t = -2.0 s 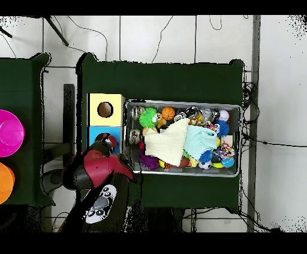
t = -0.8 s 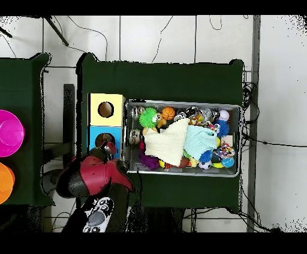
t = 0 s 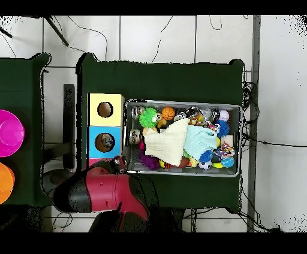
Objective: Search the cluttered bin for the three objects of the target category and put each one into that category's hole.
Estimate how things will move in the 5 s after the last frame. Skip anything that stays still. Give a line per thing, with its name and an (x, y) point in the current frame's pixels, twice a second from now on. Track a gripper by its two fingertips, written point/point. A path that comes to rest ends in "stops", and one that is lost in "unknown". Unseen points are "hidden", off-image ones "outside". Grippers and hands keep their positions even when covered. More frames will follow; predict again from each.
gripper: (117, 160)/(125, 155) (133, 158)/(142, 153) (172, 151)/(182, 148) (186, 145)/(196, 142) (185, 136)/(195, 132) (190, 132)/(200, 130) (194, 128)/(204, 126) (188, 121)/(197, 119) (187, 111)/(196, 108) (198, 105)/(208, 103) (212, 113)/(221, 111)

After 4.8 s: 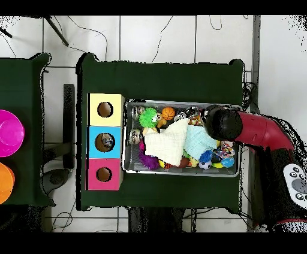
gripper: (210, 111)/(219, 109) (209, 114)/(218, 112) (199, 112)/(208, 109) (199, 111)/(208, 108) (201, 110)/(210, 106) (204, 112)/(212, 108) (203, 111)/(211, 108) (203, 109)/(211, 105) (203, 109)/(211, 105) (211, 106)/(211, 106) (211, 106)/(211, 106)

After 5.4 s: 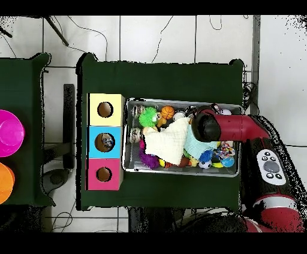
gripper: (204, 109)/(212, 105) (204, 109)/(213, 105) (204, 109)/(213, 106) (204, 109)/(213, 106) (204, 110)/(213, 106) (204, 116)/(213, 112) (206, 126)/(215, 122) (209, 126)/(209, 126) (211, 126)/(211, 126) (212, 126)/(216, 124) (210, 127)/(218, 123)

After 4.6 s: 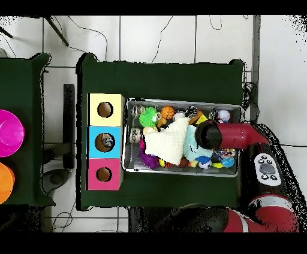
multicolored dotted cloth: hidden hidden (207, 139) (207, 142) (206, 145) (204, 151) (201, 156) (200, 160) (198, 166) (199, 168) (200, 169)
light blue cloth: (196, 144) (196, 144) (195, 145) (194, 145) (193, 146) (191, 148) (189, 150) stops
blue spiky ball: (203, 159) (203, 159) (202, 160) (201, 160) (200, 161) (199, 163) (197, 165) (196, 167) (195, 171) stops
orange bowl: (1, 183) (1, 183) (1, 183) (1, 183) (1, 183) (1, 173) (1, 127) (3, 131) stops
gripper: (210, 126)/(219, 123) (210, 127)/(218, 123) (214, 129)/(223, 126) (216, 132)/(225, 129) (212, 134)/(220, 131) (203, 139)/(212, 136) (198, 142)/(207, 139) (198, 144)/(207, 141) (200, 152)/(208, 149) (201, 155)/(210, 151) (203, 154)/(212, 151)

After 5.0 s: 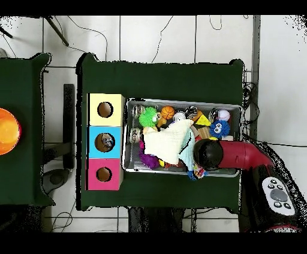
multicolored dotted cloth: (200, 169) (201, 169) (210, 158) (217, 152) (219, 152) (219, 152) (219, 153) (220, 154) stops
gripper: (203, 154)/(212, 151) (203, 149)/(212, 146) (202, 136)/(211, 133) (201, 126)/(211, 123) (202, 120)/(211, 116) (200, 120)/(209, 116) (206, 127)/(215, 123) (211, 131)/(220, 126) (211, 131)/(219, 127) (207, 134)/(215, 130) (207, 135)/(215, 131)

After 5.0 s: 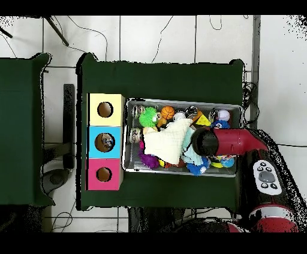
multicolored dotted cloth: (220, 156) (220, 159) (221, 164) (221, 167) (221, 167) (222, 167) (222, 168) (222, 168) (221, 167) (221, 165) (218, 165)
gripper: (207, 135)/(215, 131) (205, 132)/(213, 128) (208, 134)/(213, 132) (212, 134)/(212, 134) (212, 134)/(213, 134) (209, 137)/(217, 133) (211, 138)/(219, 134) (211, 139)/(219, 135) (212, 140)/(220, 136) (213, 141)/(221, 137) (213, 143)/(221, 139)

